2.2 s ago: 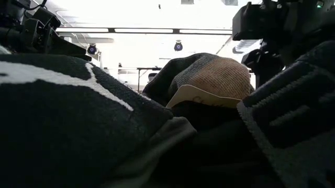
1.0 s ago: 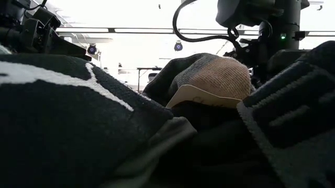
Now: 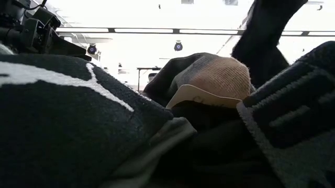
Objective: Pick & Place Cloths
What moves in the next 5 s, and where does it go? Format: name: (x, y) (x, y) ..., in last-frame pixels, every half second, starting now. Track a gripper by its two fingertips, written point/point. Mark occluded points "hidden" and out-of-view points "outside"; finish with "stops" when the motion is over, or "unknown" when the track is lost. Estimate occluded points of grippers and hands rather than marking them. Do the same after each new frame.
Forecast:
plain black sock: (267, 39) (286, 34) (277, 31) (301, 37) (325, 42) (334, 46) (334, 48) stops

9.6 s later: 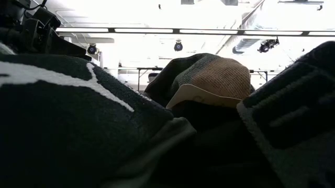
robot's right gripper: outside outside outside/(287, 22) outside/(334, 50) outside outside outside outside outside outside outside

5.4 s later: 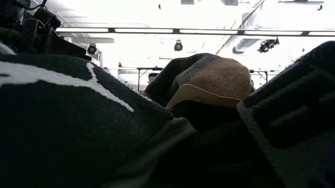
black sock with grey lettering: (296, 118) (296, 118) (296, 118) (296, 117) (295, 117) (295, 117) (291, 117) (294, 120) (304, 108) (288, 65) (271, 22)
brown and grey striped sock: (200, 90) (200, 90) (200, 90) (200, 90) (200, 90) (200, 90) (200, 89) (202, 88) (208, 92) (209, 98) (209, 104)
black sock with white Puma logo: (73, 120) (73, 120) (73, 120) (73, 120) (73, 120) (73, 120) (72, 120) (73, 120) (80, 122) (83, 123) (86, 124)
robot's right gripper: outside outside outside outside/(295, 44) outside/(314, 87) outside/(294, 108) outside/(325, 149) outside outside outside outside

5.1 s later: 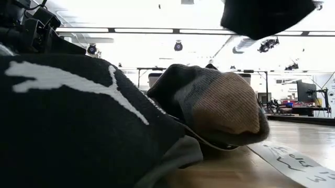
black sock with grey lettering: (267, 10) (332, 50) (331, 62) (332, 62) (326, 32) (333, 28) (332, 31) (333, 37) stops

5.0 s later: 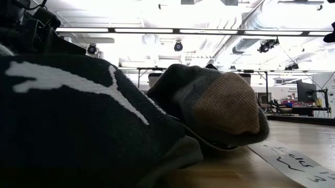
black sock with grey lettering: (331, 37) (329, 31) (329, 27) (329, 24) (329, 22) hidden hidden hidden hidden hidden hidden
robot's right gripper: outside outside outside/(334, 25) outside outside outside outside outside outside outside outside/(316, 2)

